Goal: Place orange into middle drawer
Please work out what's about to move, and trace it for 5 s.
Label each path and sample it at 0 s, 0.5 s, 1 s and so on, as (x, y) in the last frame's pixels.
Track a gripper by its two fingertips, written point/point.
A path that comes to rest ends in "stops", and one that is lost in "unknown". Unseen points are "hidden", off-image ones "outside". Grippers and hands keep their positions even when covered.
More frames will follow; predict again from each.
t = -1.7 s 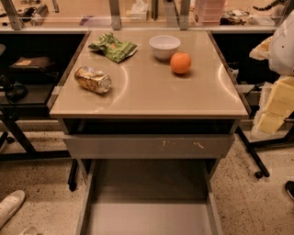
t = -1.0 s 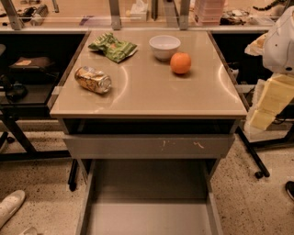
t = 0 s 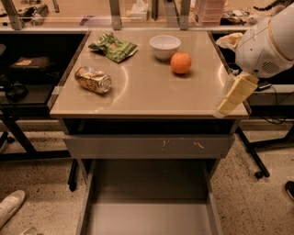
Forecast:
robot gripper: (217, 114)/(217, 42) (209, 105)/(213, 44) (208, 102)/(213, 45) (197, 97)/(208, 45) (189, 90)/(204, 45) (183, 83)/(202, 46) (177, 79)/(201, 48) (172, 76)/(197, 48) (171, 72)/(190, 50) (172, 68)/(185, 52) (173, 68)/(185, 52)

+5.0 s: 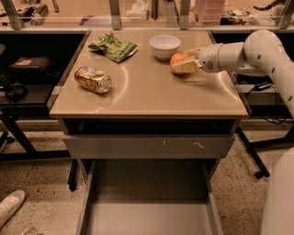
orange: (180, 64) (182, 64) (185, 65) (194, 68) (213, 85) (221, 118) (212, 147) (200, 165) (192, 170) (169, 187) (160, 194)
robot gripper: (173, 68)/(185, 52) (175, 69)/(186, 52) (178, 71)/(188, 52) (188, 76)/(196, 54) (207, 96)/(216, 69) (215, 131)/(224, 102) (206, 161)/(213, 131) (194, 179)/(200, 149) (186, 185)/(191, 155) (164, 200)/(169, 173) (156, 206)/(161, 181)

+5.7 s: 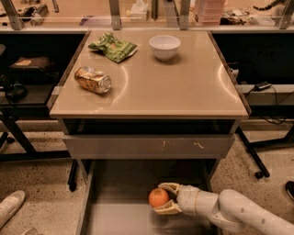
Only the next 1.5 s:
orange: (158, 198) (161, 202) (163, 203) (163, 201)
robot gripper: (154, 210)/(159, 185) (156, 213)/(161, 190) (158, 214)/(163, 191) (158, 212)/(163, 189)

